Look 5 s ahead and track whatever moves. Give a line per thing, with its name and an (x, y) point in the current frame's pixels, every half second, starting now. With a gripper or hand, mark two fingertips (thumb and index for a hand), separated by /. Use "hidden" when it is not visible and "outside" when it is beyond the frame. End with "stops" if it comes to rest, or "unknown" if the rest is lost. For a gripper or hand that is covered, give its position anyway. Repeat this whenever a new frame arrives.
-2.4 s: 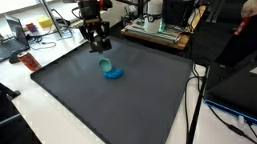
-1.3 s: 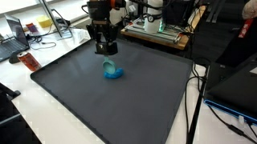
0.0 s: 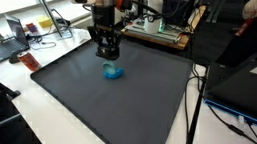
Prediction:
teal scoop with black grip block: (109, 61) (108, 65) (107, 68) (108, 69) (109, 70) (109, 72) (109, 73) (110, 73) (108, 70) (109, 70) (106, 69)
gripper: (102, 52)/(111, 55) (101, 57)/(109, 61) (102, 60)/(111, 65) (106, 61)/(114, 66) (107, 64)/(115, 70) (109, 66)/(116, 73) (111, 69)/(117, 75) (112, 70)/(118, 76) (108, 63)/(115, 70) (106, 62)/(114, 68) (101, 62)/(110, 66)

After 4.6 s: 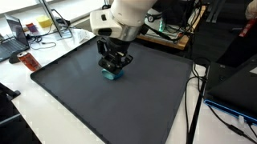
teal scoop with black grip block: (109, 70) (105, 69) (103, 67) (102, 66) (100, 66) (100, 67) (98, 68) (98, 69) (97, 69) (93, 65) (95, 60)
operator's hand: outside outside outside outside outside (223, 1)/(222, 9) (221, 3)/(220, 11) (218, 5)/(217, 13) (221, 0)/(220, 6) outside outside
gripper: (105, 62)/(114, 68) (99, 61)/(108, 65) (95, 59)/(103, 62) (93, 58)/(100, 60) (91, 58)/(97, 59) (91, 61)/(97, 60) (90, 63)/(94, 62) (90, 64)/(94, 62) (91, 66)/(94, 63) (85, 59)/(89, 57) (88, 52)/(93, 51)

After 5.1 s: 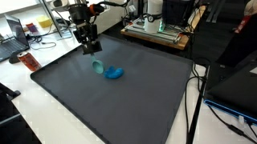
teal scoop with black grip block: (95, 59) (102, 53) (108, 49) (114, 51) (114, 51) (116, 52) (117, 52) (119, 52) (123, 51) (126, 51) (126, 51)
gripper: (88, 51)/(94, 50) (96, 44)/(103, 44) (104, 40)/(110, 41) (111, 42)/(118, 43) (112, 42)/(119, 44) (114, 43)/(120, 44) (115, 43)/(122, 45) (115, 42)/(123, 44) (120, 39)/(129, 41) (124, 41)/(132, 43) (124, 41)/(133, 44)

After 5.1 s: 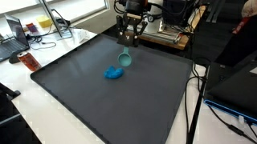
teal scoop with black grip block: (126, 51) (122, 52) (121, 54) (121, 56) (120, 57) (119, 58) (118, 63) (117, 67) (117, 68) stops
gripper: (123, 41)/(132, 44) (119, 41)/(127, 44) (118, 45)/(127, 47) (118, 47)/(126, 48) (117, 48)/(125, 49) (115, 49)/(124, 51) (115, 53)/(123, 55) (114, 59)/(123, 62) (114, 60)/(122, 64) (113, 62)/(121, 65) (111, 61)/(119, 64)

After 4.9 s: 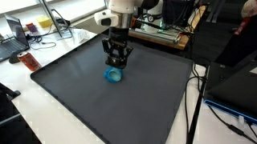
teal scoop with black grip block: (116, 69) (116, 68) (118, 62) (119, 57) (119, 55) (118, 57) (115, 59) (118, 58) (123, 58) (126, 60) (126, 65)
gripper: (112, 61)/(119, 64) (111, 59)/(120, 62) (113, 54)/(121, 56) (114, 50)/(122, 52) (113, 46)/(123, 48) (112, 48)/(122, 50) (109, 49)/(118, 51) (114, 48)/(123, 51) (121, 48)/(131, 52) (127, 51)/(136, 55) (128, 57)/(135, 61)

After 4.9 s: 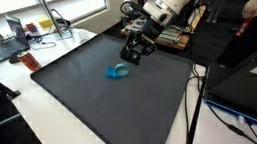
teal scoop with black grip block: (126, 64) (127, 67) (129, 69) (129, 70) (129, 70) (129, 71) (129, 70) (128, 68) (126, 67) (121, 66) (117, 66)
gripper: (127, 56)/(135, 60) (130, 60)/(136, 64) (132, 63)/(138, 67) (132, 64)/(139, 68) (132, 64)/(138, 68) (132, 65)/(138, 69) (133, 64)/(139, 68) (130, 62)/(137, 65) (127, 61)/(135, 63) (120, 60)/(129, 62) (112, 59)/(122, 60)

